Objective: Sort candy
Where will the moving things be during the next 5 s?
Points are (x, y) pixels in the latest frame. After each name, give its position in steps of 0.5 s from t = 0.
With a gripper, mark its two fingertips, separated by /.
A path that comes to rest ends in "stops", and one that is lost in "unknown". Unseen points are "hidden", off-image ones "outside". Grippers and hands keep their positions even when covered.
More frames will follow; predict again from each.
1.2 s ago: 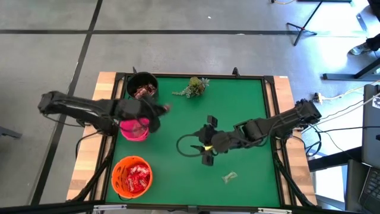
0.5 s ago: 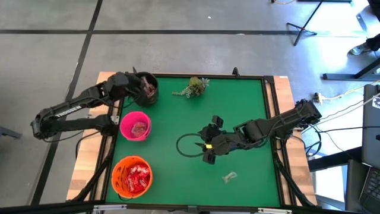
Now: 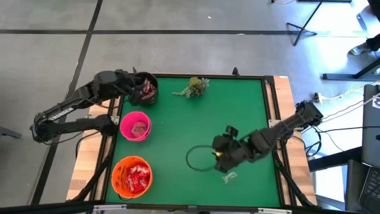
clear wrapped candy: (229, 177) (229, 177) (221, 173) (213, 170) (204, 161) (192, 145) (192, 145) (191, 144) (190, 143) (173, 120) (149, 110)
robot's left gripper: (141, 79)/(146, 85) (141, 96)/(139, 104) (144, 109)/(141, 118) stops
robot's right gripper: (212, 153)/(215, 144) (230, 174)/(232, 165) (231, 177)/(232, 169) (230, 175)/(230, 174) (206, 156)/(206, 155) (195, 141)/(195, 141) (195, 142)/(195, 142) (193, 141)/(194, 141) (192, 142)/(192, 142) (176, 118)/(176, 118) (151, 110)/(151, 110)

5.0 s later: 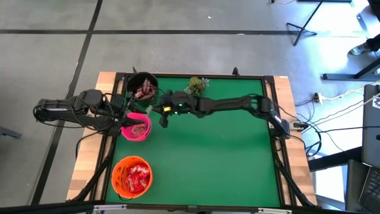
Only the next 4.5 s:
clear wrapped candy: (149, 110) (143, 120) (139, 128) stops
robot's right gripper: (151, 110)/(151, 110) (145, 119)/(145, 119) (144, 122)/(145, 114) (163, 116)/(164, 110) (200, 112)/(200, 110) (234, 113)/(234, 113) (241, 113)/(241, 113) (239, 119)/(239, 119) stops

